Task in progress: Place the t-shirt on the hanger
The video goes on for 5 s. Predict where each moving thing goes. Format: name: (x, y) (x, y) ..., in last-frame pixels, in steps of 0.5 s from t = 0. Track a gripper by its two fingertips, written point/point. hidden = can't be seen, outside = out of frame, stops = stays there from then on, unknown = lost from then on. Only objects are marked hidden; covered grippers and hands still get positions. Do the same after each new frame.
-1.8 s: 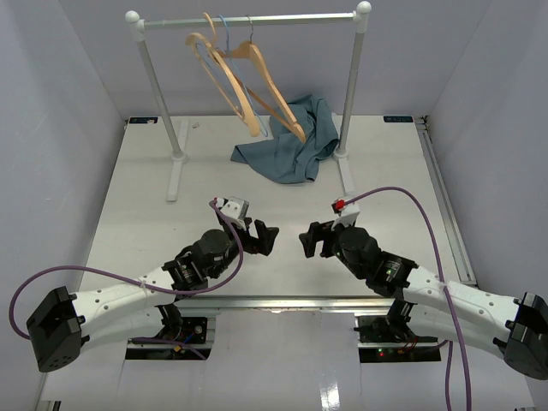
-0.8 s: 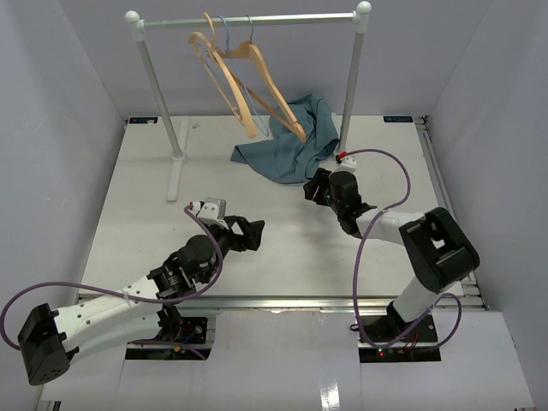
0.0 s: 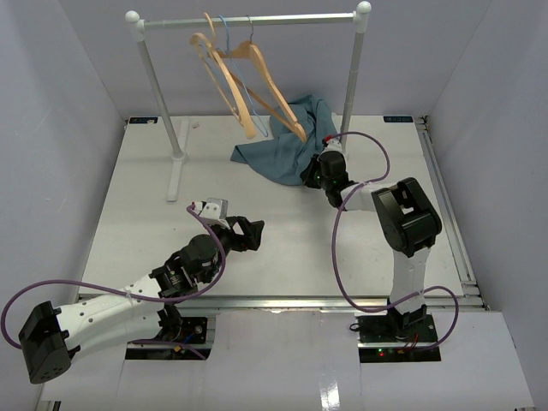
blue t-shirt: (293, 146) (277, 182) (276, 190) (276, 190) (276, 190) (276, 190) (276, 190) (277, 191) stops
robot's left gripper: (237, 217)/(262, 221) (230, 215)/(255, 216) (225, 220)/(249, 218) (238, 230)/(261, 230) (234, 243)/(257, 244) (241, 235)/(257, 235) (249, 232)/(249, 232) (249, 229)/(249, 229) (246, 229)/(246, 229) (247, 232)/(247, 232) (246, 226)/(246, 226)
robot's right gripper: (302, 174)/(302, 174) (259, 222)/(259, 222) (268, 223)/(280, 219) (303, 227)/(319, 222) (321, 218)/(326, 217) (320, 217)/(320, 217) (319, 213)/(319, 213) (322, 215)/(322, 215) (308, 218)/(324, 215) (305, 143)/(326, 136) (278, 113)/(297, 98)

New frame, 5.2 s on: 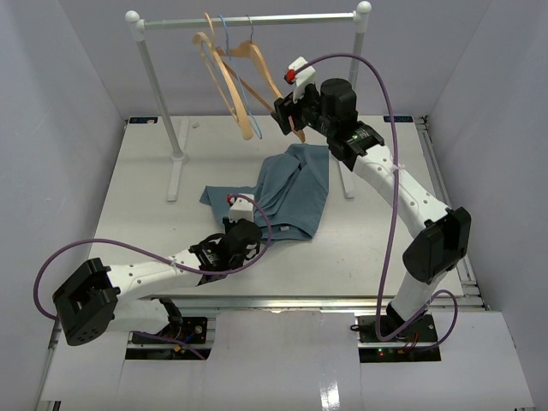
wooden hanger with metal hook: (259, 83) (259, 83) (258, 82) (263, 77) (273, 80) (282, 79) (280, 82) (275, 75) (275, 76) (278, 71) (287, 87)
robot's right gripper: (273, 113)/(291, 98) (270, 111)/(284, 99) (263, 97)/(276, 85) (263, 95)/(274, 86) (271, 87)/(282, 78) (277, 85)/(288, 76) (280, 88)/(292, 80) (274, 82)/(287, 73) (276, 80)/(279, 78) (279, 75)/(282, 73) (294, 103)/(297, 101)

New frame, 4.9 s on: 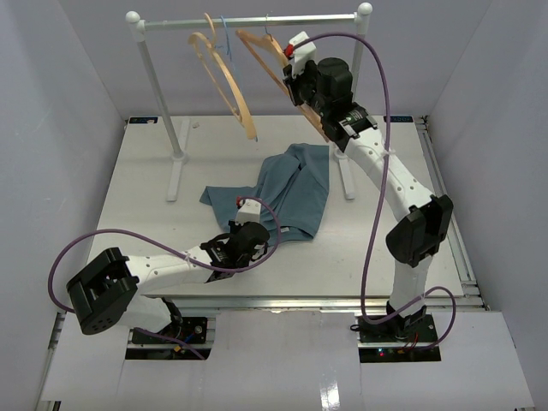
blue t-shirt: (277, 195) (277, 195) (282, 193) (279, 193) (278, 193) (277, 193) (276, 193) (275, 193) (269, 195) (267, 195) (264, 196)
wooden hanger with metal hook: (282, 77) (323, 154) (330, 207) (322, 225) (314, 226) (310, 228) (310, 228) (306, 232) (297, 228) (298, 221) (292, 216)
robot's left gripper: (248, 231)/(248, 231) (252, 232)/(252, 232) (244, 210)/(244, 210) (233, 189)/(233, 189) (228, 188)/(228, 188) (228, 187)/(228, 187) (227, 186)/(227, 186) (230, 186)/(230, 186) (240, 183)/(240, 183) (236, 176)/(236, 176) (240, 174)/(240, 174)
robot's right gripper: (285, 79)/(288, 77) (320, 144)/(323, 142) (344, 212)/(346, 210) (328, 231)/(330, 229) (326, 232)/(328, 230) (321, 234)/(323, 232) (321, 230)/(323, 228) (315, 236)/(317, 234) (297, 232)/(299, 230) (304, 221)/(306, 218) (294, 219)/(295, 217)

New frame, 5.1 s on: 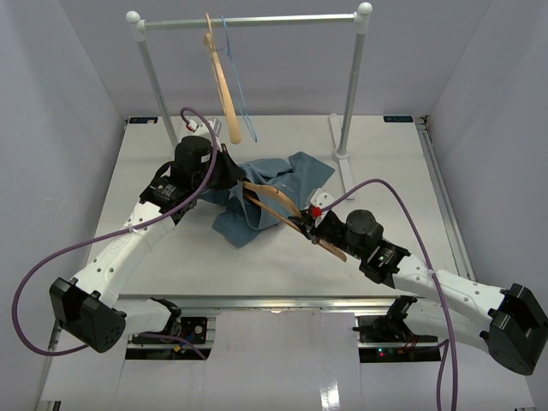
blue t-shirt: (263, 196) (259, 200) (256, 202) (252, 205) (249, 207) (249, 209) (245, 210) (243, 213) stops
wooden hanger with metal hook: (290, 215) (288, 210) (285, 210) (281, 212) (278, 214) (279, 218) (282, 221) (285, 225) stops
robot's left gripper: (244, 173)/(244, 173) (252, 172)/(252, 172) (239, 163)/(239, 163) (243, 166)/(243, 166) (258, 177)/(258, 177) (242, 182)/(263, 188) (231, 163)/(244, 174) (219, 168)/(230, 182) (224, 185)/(231, 199) (217, 192)/(224, 205) (218, 194)/(223, 204)
robot's right gripper: (288, 216)/(290, 214) (286, 209)/(288, 206) (298, 210)/(301, 207) (280, 226)/(281, 222) (274, 214)/(276, 211) (280, 220)/(282, 217) (286, 224)/(288, 221) (289, 229)/(290, 227) stops

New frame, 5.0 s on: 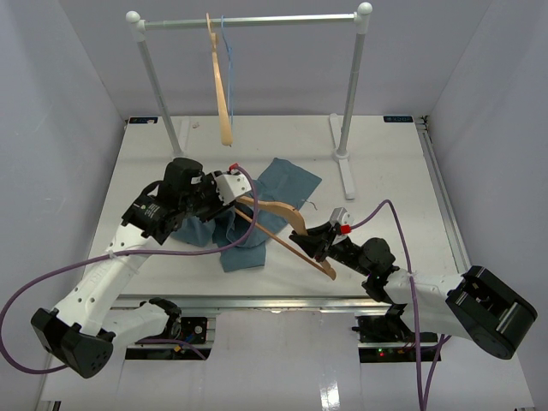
blue t-shirt: (242, 216) (244, 215) (245, 218) (247, 226) (248, 230) (243, 230) (242, 231) (240, 237) (237, 246) (241, 247) (243, 248)
wooden hanger with metal hook: (287, 229) (287, 229) (285, 228) (278, 227) (275, 226) (273, 230) (278, 233) (278, 241) (277, 235) (274, 220) (271, 212)
robot's left gripper: (218, 193)/(224, 205) (226, 197)/(226, 197) (243, 196)/(243, 196) (276, 205)/(276, 205) (283, 199)/(283, 199) (267, 179)/(276, 192) (265, 203)/(270, 223) (273, 218)/(274, 231) (273, 237)/(273, 241) (264, 226)/(265, 230) (260, 214)/(263, 218)
robot's right gripper: (290, 234)/(291, 231) (290, 234)/(291, 231) (286, 232)/(288, 229) (276, 227)/(278, 225) (275, 230)/(276, 227) (277, 233)/(278, 230) (283, 237)/(284, 234) (284, 243)/(284, 240) (285, 243)/(287, 234) (302, 203)/(317, 191) (298, 214)/(311, 208)

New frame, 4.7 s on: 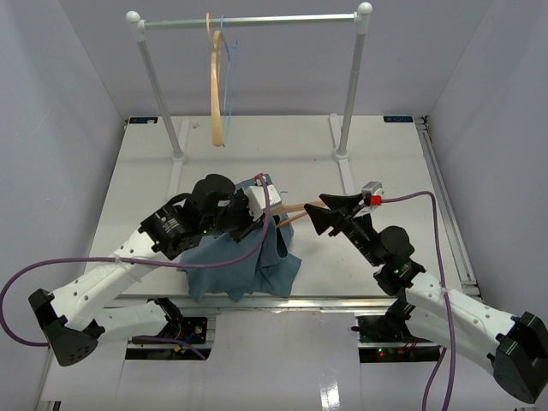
blue t-shirt: (242, 247) (244, 248) (245, 249) (245, 248) (249, 246) (254, 246) (256, 248) (261, 254) (265, 261) (266, 263) (268, 265)
wooden hanger with metal hook: (273, 215) (269, 210) (265, 206) (264, 205) (267, 209) (271, 213) (276, 217) (283, 231) (289, 244) (291, 244) (294, 245)
robot's left gripper: (261, 220)/(263, 223) (260, 214)/(262, 217) (259, 210)/(262, 213) (257, 209)/(260, 212) (254, 215)/(257, 219) (253, 221)/(255, 225) (252, 224)/(254, 228) (264, 242)/(266, 245) (267, 251)/(268, 255) stops
robot's right gripper: (305, 204)/(320, 194) (292, 222)/(304, 215) (277, 232)/(291, 224) (282, 231)/(284, 230) (312, 203)/(312, 203) (335, 190)/(335, 190) (335, 187)/(335, 187) (292, 215)/(295, 207) (289, 236)/(291, 219) (287, 237)/(288, 217) (276, 239)/(274, 229)

